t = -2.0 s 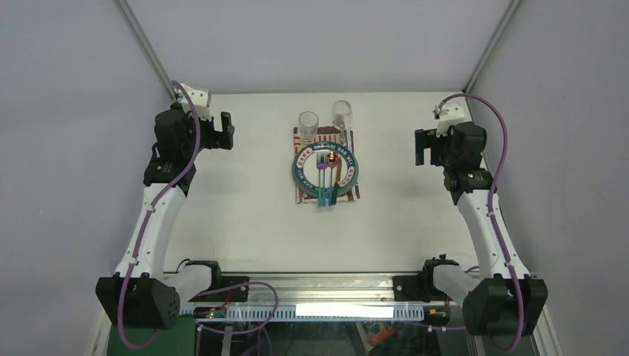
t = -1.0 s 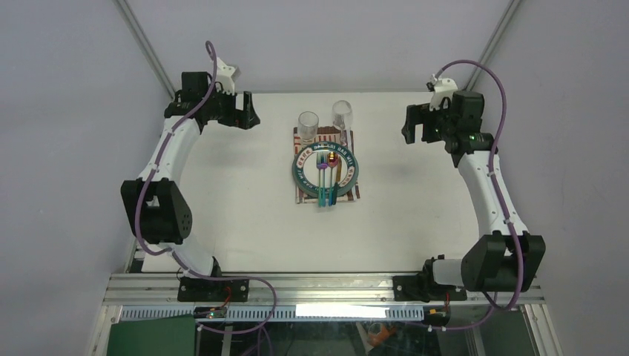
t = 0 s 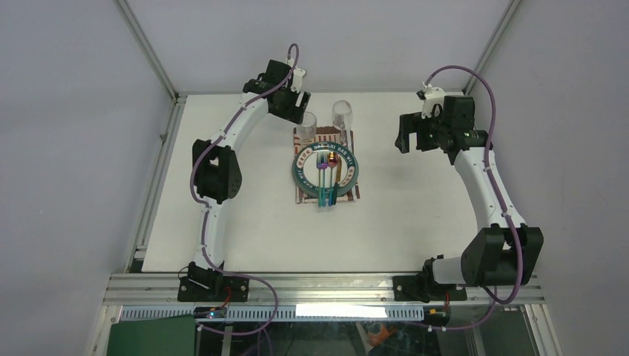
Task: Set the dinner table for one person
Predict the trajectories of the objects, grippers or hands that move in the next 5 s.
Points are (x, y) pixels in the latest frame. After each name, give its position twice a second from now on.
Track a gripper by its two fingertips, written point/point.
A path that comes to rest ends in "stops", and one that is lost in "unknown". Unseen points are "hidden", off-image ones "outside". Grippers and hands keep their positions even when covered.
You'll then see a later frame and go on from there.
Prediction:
clear glass tumbler: (308, 127) (307, 127) (306, 128) (292, 124) (258, 121) (228, 137) (204, 141) (196, 138) stops
robot's left gripper: (282, 114)/(301, 121) (287, 114)/(299, 118) (297, 125)/(300, 125) (291, 124)/(293, 124) (223, 111)/(225, 111) (209, 144)/(211, 144) (191, 140)/(193, 140) (186, 130)/(187, 130) (179, 132)/(195, 130) (168, 118)/(189, 117) (173, 100)/(200, 102)
robot's right gripper: (396, 143)/(423, 138) (397, 148)/(424, 143) (399, 150)/(425, 144) (399, 155)/(423, 149) (397, 161)/(422, 155) (398, 159)/(424, 152) (398, 162)/(424, 154) (398, 164)/(424, 156) (397, 164)/(423, 156) (395, 166)/(421, 158) (395, 157)/(420, 149)

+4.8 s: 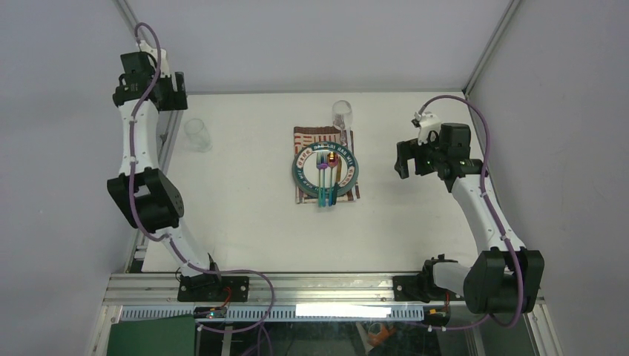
robot's left gripper: (158, 105)/(184, 104) (239, 145)/(257, 151) (242, 149)/(260, 156) (245, 152)/(262, 159) (250, 156)/(266, 163) (251, 157)/(267, 164) (251, 157)/(267, 165) (251, 161)/(266, 168) stops
robot's right gripper: (395, 167)/(421, 158) (377, 127)/(401, 116) (365, 122)/(388, 112) (346, 105)/(370, 92) (346, 119)/(369, 106) (348, 108)/(373, 95) (346, 96)/(372, 84) (344, 100)/(369, 89) (345, 102)/(366, 92) (345, 112)/(362, 104) (354, 110)/(355, 110)

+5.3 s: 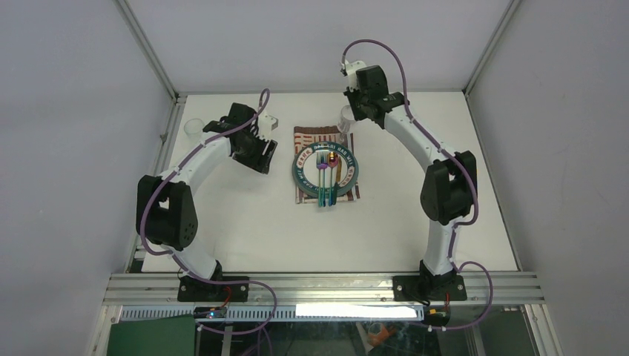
clear wine glass: (347, 122) (365, 115) (407, 123) (434, 137) (457, 147) (465, 138) (472, 129) (474, 123) stops
robot's left gripper: (253, 165)/(267, 171) (254, 165)/(268, 172) (258, 168)/(272, 175) (264, 172)/(276, 179) (264, 173)/(276, 180) (263, 177)/(275, 183) (263, 176)/(275, 183) (262, 177)/(274, 184) stops
robot's right gripper: (358, 110)/(358, 110) (373, 94)/(374, 94) (419, 108)/(420, 108) (470, 124)/(471, 124) (475, 138)/(475, 138) (483, 129)/(483, 129) (490, 120)/(490, 120) (487, 114)/(494, 115) (482, 114)/(494, 115) (485, 109)/(496, 110) (487, 108)/(500, 109)

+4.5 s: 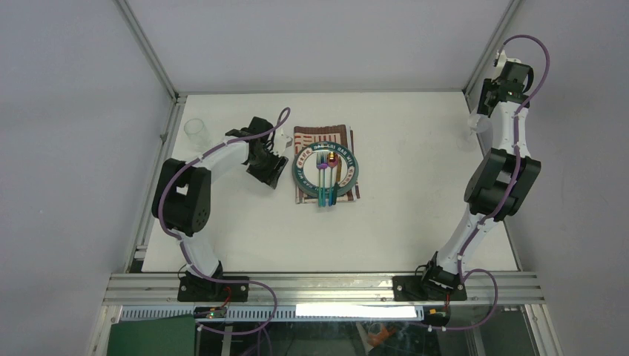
robot's left gripper: (264, 180)/(275, 187) (264, 181)/(275, 188) (264, 181)/(275, 188) (261, 178)/(273, 185) (262, 175)/(274, 183) (261, 177)/(273, 184) (261, 177)/(273, 185) (259, 180)/(271, 187) (257, 171)/(271, 180) (208, 140)/(237, 142) (209, 153)/(237, 154)
robot's right gripper: (485, 109)/(496, 110) (488, 108)/(500, 109) (492, 104)/(505, 105) (449, 106)/(465, 105) (368, 155)/(381, 150) (339, 182)/(350, 174) (316, 168)/(336, 160) (310, 164)/(338, 164) (339, 137)/(368, 134) (417, 136)/(446, 142) (410, 166)/(437, 170)

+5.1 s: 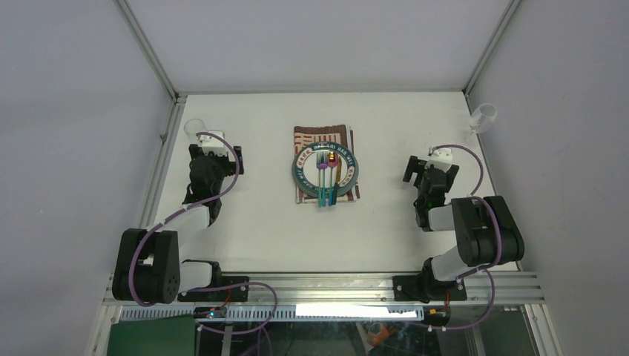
robot's left gripper: (209, 152)/(237, 152) (210, 150)/(239, 151) (209, 148)/(238, 149) (206, 137)/(235, 136) (205, 135)/(235, 135) (209, 136)/(238, 137) (208, 135)/(238, 136) (211, 135)/(240, 137) (212, 136)/(241, 139) (215, 138)/(243, 141) (217, 140)/(245, 144)
robot's right gripper: (414, 165)/(441, 171) (414, 164)/(441, 170) (414, 164)/(440, 170) (414, 164)/(440, 170) (404, 137)/(431, 143) (348, 97)/(375, 105) (332, 138)/(359, 147) (337, 173)/(360, 188) (309, 165)/(336, 176) (352, 173)/(380, 181) (348, 147)/(377, 160)

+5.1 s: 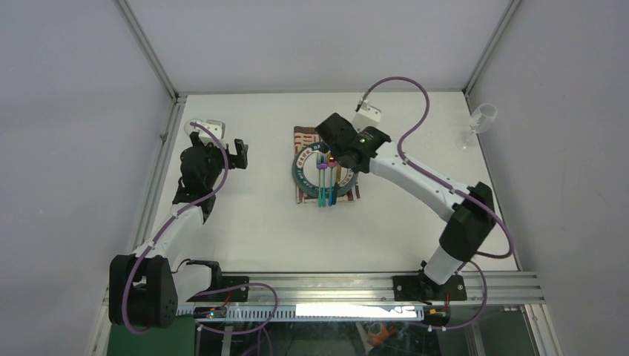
robot's right gripper: (334, 146)/(361, 159) (326, 146)/(350, 162) (322, 167)/(347, 182) (327, 180)/(356, 185) (335, 182)/(363, 181) (324, 172)/(350, 172) (326, 183)/(351, 184) (327, 182)/(348, 183) (329, 181)/(349, 182) (332, 184)/(350, 185) (334, 183)/(348, 184)

